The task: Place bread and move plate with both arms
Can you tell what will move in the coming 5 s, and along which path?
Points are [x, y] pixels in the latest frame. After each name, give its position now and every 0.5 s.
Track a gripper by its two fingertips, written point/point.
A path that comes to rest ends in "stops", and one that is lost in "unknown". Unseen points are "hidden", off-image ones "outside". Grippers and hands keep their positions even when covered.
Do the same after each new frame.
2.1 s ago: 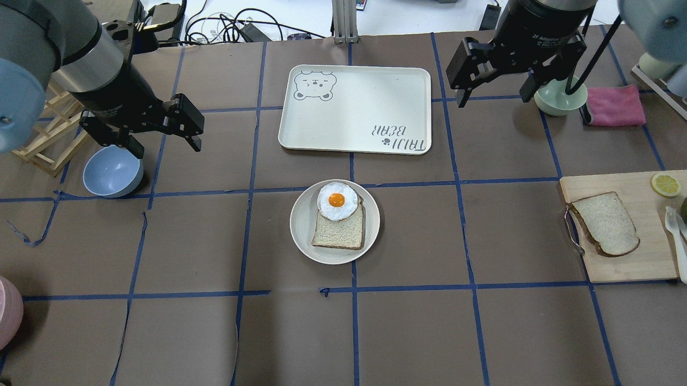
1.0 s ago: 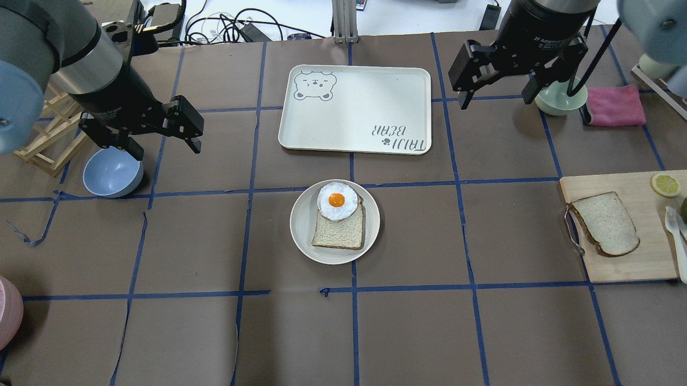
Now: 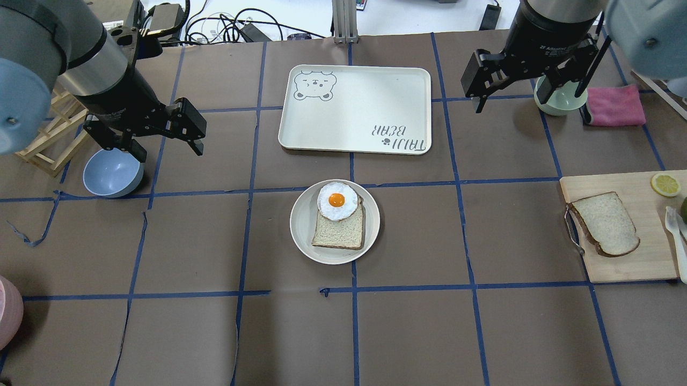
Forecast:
robot's right gripper: [477, 106]/[536, 99] [476, 103]/[535, 95] [477, 104]/[536, 97] [479, 105]/[537, 97] [518, 107]/[574, 102] [590, 145]/[634, 145] [609, 176]/[641, 176] [611, 199]/[635, 199] [608, 209]/[630, 210] [612, 214]/[623, 214] [621, 218]/[623, 218]

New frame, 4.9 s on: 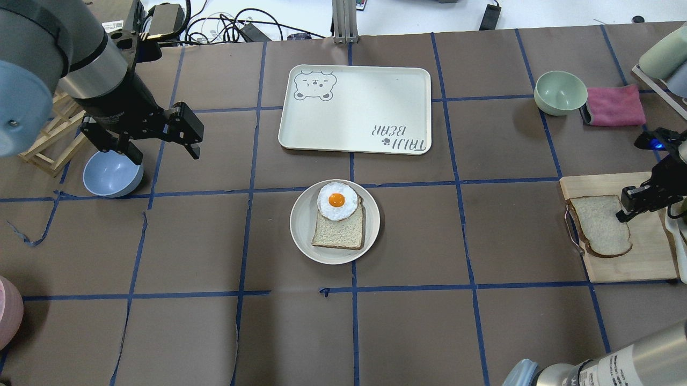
loose bread slice: [599, 225] [606, 224] [600, 199] [519, 170] [397, 180] [337, 202] [334, 213] [333, 218] stops
robot's left gripper: [142, 161]/[195, 155] [143, 161]/[196, 155] [144, 162]/[196, 157] [144, 164]/[197, 158] [144, 161]/[197, 156] [146, 163]/[198, 157] [146, 164]/[198, 158] [148, 163]/[200, 157] [149, 163]/[201, 156] [153, 167]/[203, 161] [166, 182]/[214, 174]
robot's right gripper: [621, 218]/[623, 218] [628, 216]/[629, 216] [637, 191]/[638, 191] [538, 147]/[539, 147] [385, 165]/[386, 165] [357, 193]/[359, 193] [353, 203]/[354, 203] [353, 207]/[354, 207] [349, 203]/[357, 203] [348, 161]/[387, 159] [386, 119]/[432, 108]

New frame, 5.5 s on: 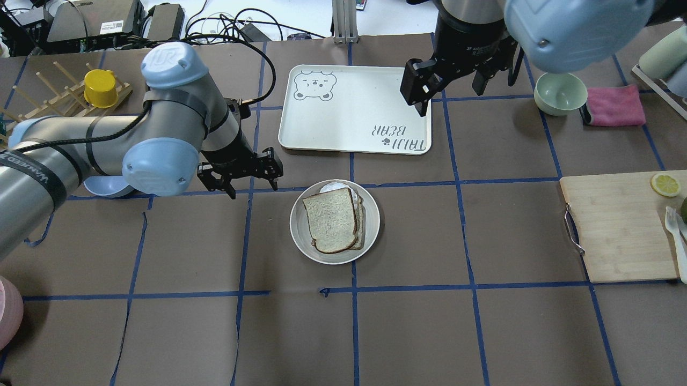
loose bread slice: [331, 221] [331, 221] [331, 221] [330, 219] [330, 216] [328, 207] [313, 171] [320, 132] [336, 117] [353, 103] [357, 99]
round white plate: [335, 221] [335, 221] [335, 221] [334, 220] [333, 217] [329, 208] [313, 173] [318, 134] [334, 119] [351, 105] [356, 101]
bread slice with egg topping: [339, 224] [339, 224] [339, 224] [338, 223] [336, 220] [333, 211] [317, 177] [323, 138] [339, 122] [355, 107] [360, 103]
robot's left gripper: [222, 192]/[263, 184] [258, 210]/[290, 202] [272, 221]/[298, 214] [281, 226]/[303, 222] [290, 224]/[294, 223] [281, 202]/[284, 202] [267, 177]/[269, 177] [274, 130]/[276, 129] [292, 97]/[294, 97] [309, 94]/[311, 94] [309, 96]/[327, 93]
robot's right gripper: [421, 113]/[474, 94] [435, 115]/[488, 99] [438, 96]/[493, 82] [458, 91]/[514, 82] [464, 97]/[524, 91] [466, 96]/[525, 91] [478, 93]/[538, 89] [476, 92]/[536, 88] [475, 96]/[534, 92] stops

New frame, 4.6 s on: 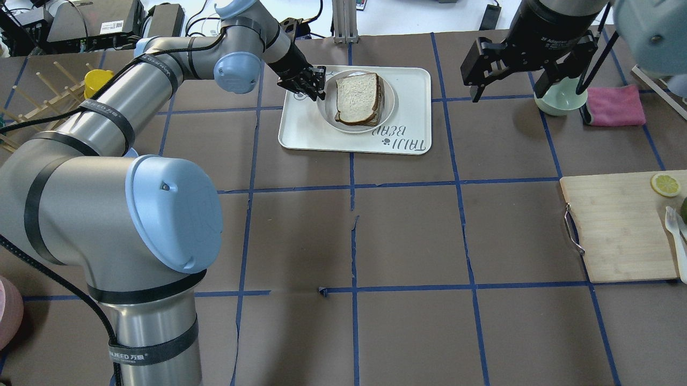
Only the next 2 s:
robot's left gripper: [313, 96]/[315, 96] [299, 94]/[325, 90] [244, 84]/[280, 82] [204, 90]/[247, 87] [173, 120]/[222, 113]

